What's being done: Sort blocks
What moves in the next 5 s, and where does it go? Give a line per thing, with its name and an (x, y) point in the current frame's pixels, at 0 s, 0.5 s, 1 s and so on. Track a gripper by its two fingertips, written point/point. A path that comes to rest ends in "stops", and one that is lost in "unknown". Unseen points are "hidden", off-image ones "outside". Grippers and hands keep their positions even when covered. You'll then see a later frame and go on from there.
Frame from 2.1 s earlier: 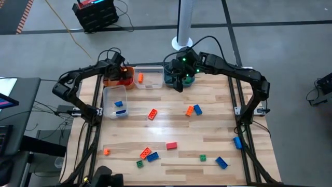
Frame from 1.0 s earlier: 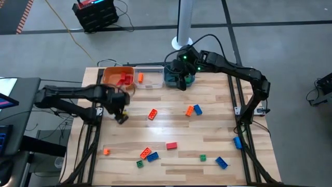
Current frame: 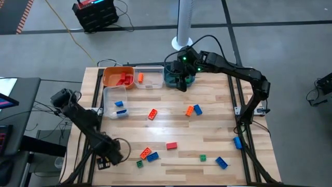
small orange block: hidden hidden hidden hidden hidden hidden (145, 127) (151, 102) (155, 85) (153, 83) (151, 82)
robot's left gripper: (99, 149)/(100, 159) (102, 152)/(102, 162) (101, 147)/(101, 156) (106, 148)/(105, 157) (106, 149)/(106, 158) (108, 149)/(109, 153) (129, 138)/(131, 142) (157, 96)/(160, 98) (153, 77)/(156, 78) (150, 79)/(154, 80) (147, 74)/(153, 78)
robot's right gripper: (170, 83)/(170, 75) (170, 83)/(170, 76) (169, 83)/(170, 76) (170, 82)/(171, 75) (169, 81)/(170, 74) (169, 82)/(170, 74) (166, 80)/(166, 72) (170, 81)/(169, 73) (173, 72)/(173, 67) (178, 85)/(178, 81) (190, 101)/(191, 95)

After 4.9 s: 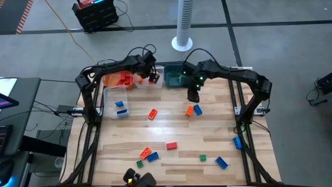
blue block: (198, 110) (198, 110) (198, 110) (198, 110) (197, 110) (196, 111) (196, 111) (194, 108) (185, 95) (176, 83) (167, 70)
robot's left gripper: (147, 76)/(153, 79) (152, 67)/(156, 71) (151, 69)/(155, 74) (150, 68)/(154, 73) (147, 71)/(151, 77) (146, 75)/(150, 81) (147, 75)/(150, 80) (147, 75)/(150, 80) (157, 90)/(156, 96) (167, 84)/(167, 89) (169, 78)/(169, 85)
robot's right gripper: (188, 99)/(188, 93) (193, 107)/(197, 103) (196, 110)/(201, 106) (195, 113)/(200, 108) (195, 110)/(200, 106) (193, 113)/(198, 109) (192, 111)/(197, 108) (195, 112)/(199, 109) (187, 103)/(189, 101) (177, 78)/(178, 75) (166, 74)/(167, 71)

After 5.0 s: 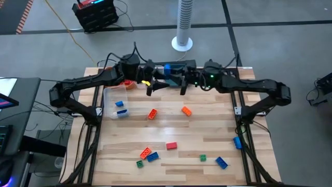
blue block: (167, 70) (160, 72) (152, 75) (138, 94) (161, 100) (167, 100) (167, 100) hidden (156, 95) (150, 90) (150, 91)
robot's left gripper: (169, 78)/(169, 85) (170, 77)/(170, 82) (157, 80)/(158, 84) (118, 102)/(120, 105) (118, 106)/(121, 108) (122, 94)/(124, 96) (124, 94)/(126, 97) (127, 97)/(128, 100) (134, 91)/(134, 97) (143, 86)/(144, 96) (149, 88)/(149, 99)
robot's right gripper: (166, 74)/(167, 71) (160, 79)/(161, 76) (166, 78)/(168, 71) (171, 84)/(174, 78) (170, 91)/(173, 85) (167, 104)/(171, 99) (165, 104)/(169, 99) (167, 106)/(168, 103) (159, 98)/(160, 96) (154, 95)/(154, 92) (154, 96)/(154, 94)

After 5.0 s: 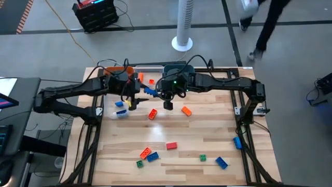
blue block: (150, 91) (150, 93) (132, 100) (118, 106) (114, 109) (112, 111) stops
robot's left gripper: (149, 88)/(149, 99) (150, 90)/(150, 94) (137, 97)/(138, 100) (109, 107)/(111, 110) (111, 108)/(114, 111) (132, 106)/(135, 110) (151, 112)/(155, 116) (149, 112)/(154, 116) (149, 109)/(157, 115) (149, 110)/(157, 116) (149, 114)/(152, 116)
robot's right gripper: (154, 96)/(154, 94) (153, 98)/(153, 95) (160, 96)/(161, 87) (169, 98)/(173, 90) (175, 102)/(178, 94) (179, 105)/(183, 98) (184, 96)/(187, 89) (187, 85)/(190, 78) stops

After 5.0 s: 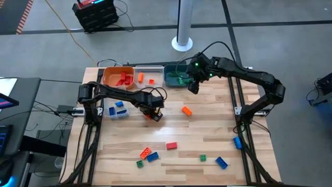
long orange block: (150, 114) (151, 113) hidden (154, 74) stops
long orange block: (186, 111) (186, 111) (186, 111) (186, 111) (186, 111) (186, 111) (186, 111) hidden hidden (169, 76) (169, 72)
robot's left gripper: (149, 114)/(152, 116) (152, 112)/(155, 114) (150, 87)/(154, 88) (147, 72)/(152, 73) (148, 76)/(154, 77) (152, 77)/(158, 79) (145, 68)/(150, 72) (141, 68)/(146, 72) (154, 78)/(157, 83) (161, 77)/(164, 82) (168, 76)/(170, 83)
robot's right gripper: (186, 86)/(189, 78) (186, 86)/(189, 78) (185, 88)/(187, 80) (183, 95)/(185, 86) (187, 100)/(190, 93) (184, 105)/(188, 98) (181, 115)/(186, 109) (183, 113)/(186, 110) (171, 91)/(171, 88) (170, 83)/(170, 80) (168, 74)/(168, 71)

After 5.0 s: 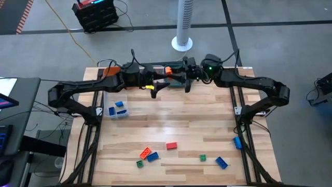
long orange block: (169, 72) (169, 70) (168, 72) (168, 73) (164, 69) (147, 77) (142, 80) (142, 81) hidden hidden hidden
robot's left gripper: (168, 76)/(170, 83) (169, 70)/(172, 77) (171, 72)/(172, 79) (171, 73)/(172, 77) (166, 71)/(167, 73) (146, 76)/(149, 78) (143, 77)/(147, 81) (143, 70)/(148, 74) (145, 73)/(149, 78) (146, 74)/(149, 80) (145, 76)/(148, 81)
robot's right gripper: (168, 74)/(168, 71) (167, 71)/(168, 68) (167, 77)/(167, 73) (167, 79)/(166, 74) (173, 72)/(174, 65) (179, 80)/(184, 75) (181, 106)/(183, 98) (172, 138)/(171, 129) (171, 151)/(170, 142) (172, 149)/(172, 140) (174, 152)/(174, 143)

